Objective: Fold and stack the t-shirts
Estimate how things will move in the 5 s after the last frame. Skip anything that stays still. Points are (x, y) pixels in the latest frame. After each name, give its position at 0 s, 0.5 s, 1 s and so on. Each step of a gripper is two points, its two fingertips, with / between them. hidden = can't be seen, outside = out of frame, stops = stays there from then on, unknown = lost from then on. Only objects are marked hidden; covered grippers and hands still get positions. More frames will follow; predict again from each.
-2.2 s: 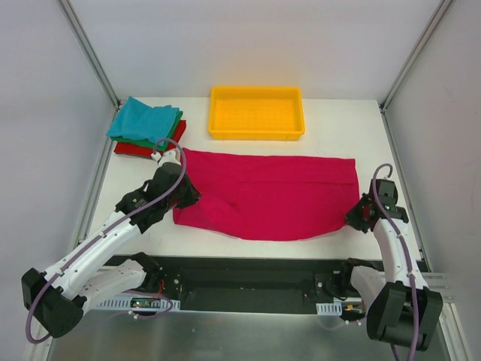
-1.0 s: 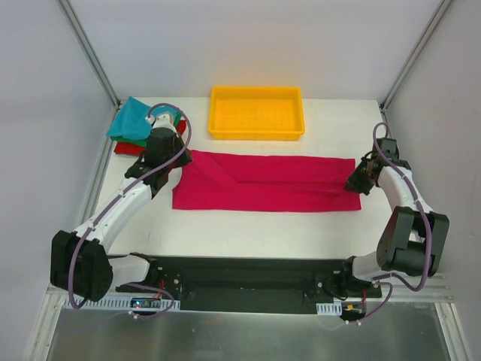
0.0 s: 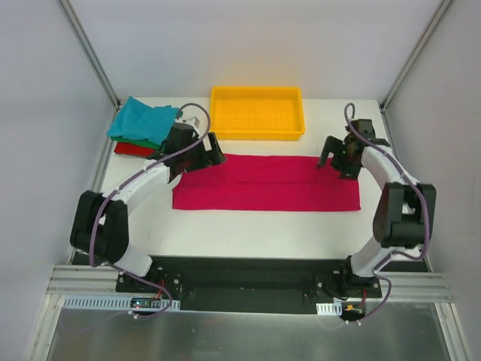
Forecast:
magenta t-shirt: (266, 183) (267, 186) (270, 194) (271, 196) (271, 196) (273, 190) (271, 182) (271, 181) (266, 183) (250, 192) (245, 196)
yellow plastic tray: (256, 113) (256, 113) (256, 113) (257, 113) (258, 114) (317, 125) (362, 134) stops
robot's left gripper: (203, 164)/(225, 158) (209, 181)/(229, 173) (215, 168)/(235, 159) (209, 166)/(230, 160) (213, 176)/(235, 169) (220, 160)/(242, 153) (220, 140)/(242, 136) (221, 141)/(242, 135) (233, 138)/(249, 125) (232, 137)/(248, 124) (241, 133)/(256, 121)
robot's right gripper: (317, 167)/(338, 176) (305, 185)/(327, 191) (302, 213)/(324, 220) (296, 132)/(319, 136) (302, 134)/(306, 135) (359, 163)/(362, 165) (349, 156)/(369, 167) (308, 204)/(331, 212) (290, 215)/(313, 218) (248, 250)/(268, 244) (247, 240)/(267, 232)

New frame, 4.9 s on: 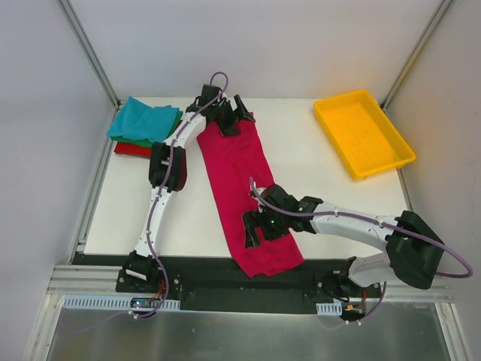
magenta t-shirt: (245, 196) (245, 196) (245, 196) (258, 192) (264, 186) (264, 186) (264, 186) (264, 186) (264, 184) (262, 173) (262, 158)
robot's left gripper: (241, 132)/(255, 120) (213, 120)/(234, 113) (175, 201)/(198, 191) (177, 199)/(200, 189) (201, 206)/(224, 201) (223, 246)/(239, 247) (228, 257)/(238, 258) (236, 254)/(238, 254) (238, 251)/(239, 251) (237, 216)/(237, 216) (235, 173)/(235, 173)
robot's right gripper: (246, 246)/(266, 238) (235, 187)/(257, 181) (218, 155)/(237, 154) (239, 137)/(257, 144) (251, 130)/(269, 138) (294, 184)/(318, 187) (283, 241)/(304, 243) (287, 256)/(301, 257) (295, 257)/(295, 257) (292, 216)/(292, 216) (289, 168)/(289, 168)

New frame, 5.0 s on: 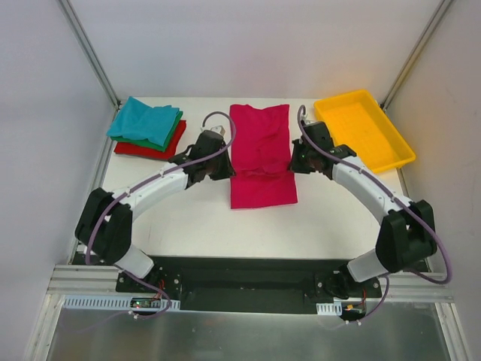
magenta t-shirt: (262, 158) (261, 155) (261, 154) (261, 154) (261, 154) (261, 154) (261, 154) (260, 176) (261, 194) (263, 192) (265, 189)
robot's left gripper: (235, 173)/(235, 173) (235, 162)/(236, 161) (224, 160)/(243, 156) (215, 183)/(237, 179) (221, 199)/(239, 195) (231, 200)/(240, 198) (237, 198)/(238, 198) (228, 220)/(229, 220) (224, 218)/(225, 218) (230, 188)/(231, 188) (231, 166)/(231, 166)
robot's right gripper: (290, 169)/(290, 169) (288, 158)/(288, 158) (277, 152)/(297, 156) (278, 172)/(299, 175) (289, 194)/(294, 196) (291, 194)/(291, 194) (289, 195)/(289, 195) (290, 221)/(290, 221) (295, 232)/(295, 232) (302, 203)/(302, 203) (300, 175)/(300, 175)

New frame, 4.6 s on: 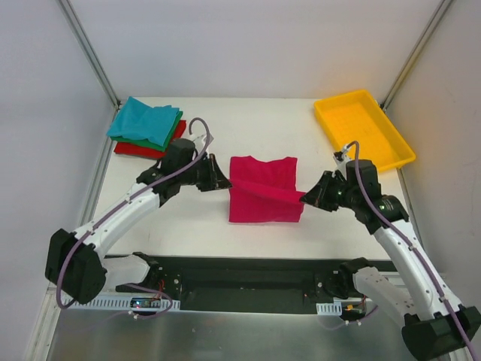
magenta t-shirt: (264, 191) (265, 189) (266, 185) (267, 184) (267, 184) (264, 183) (240, 173) (197, 147) (171, 120) (154, 101) (145, 116)
robot's left gripper: (231, 184)/(231, 184) (231, 164)/(232, 164) (227, 161)/(233, 159) (218, 167)/(238, 161) (231, 180)/(246, 178) (242, 181)/(243, 181) (215, 166)/(215, 166) (173, 128)/(174, 129) (162, 103)/(163, 103) (143, 83)/(144, 83) (133, 94)/(134, 94)
robot's right gripper: (302, 199)/(302, 199) (300, 173)/(300, 173) (294, 159)/(297, 162) (295, 152)/(313, 160) (318, 179)/(342, 185) (321, 194)/(345, 199) (322, 194)/(346, 198) (322, 195)/(346, 199) (323, 197)/(347, 203) (324, 199)/(348, 205) (324, 201)/(348, 207)

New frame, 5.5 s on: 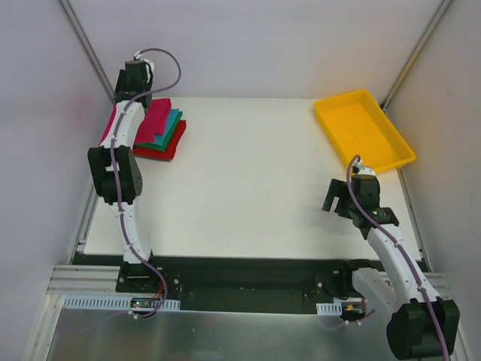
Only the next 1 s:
robot's left gripper: (118, 95)/(133, 100) (126, 102)/(154, 101) (164, 190)/(190, 185)
robot's right gripper: (326, 203)/(351, 209) (326, 202)/(351, 208) (327, 191)/(351, 197)

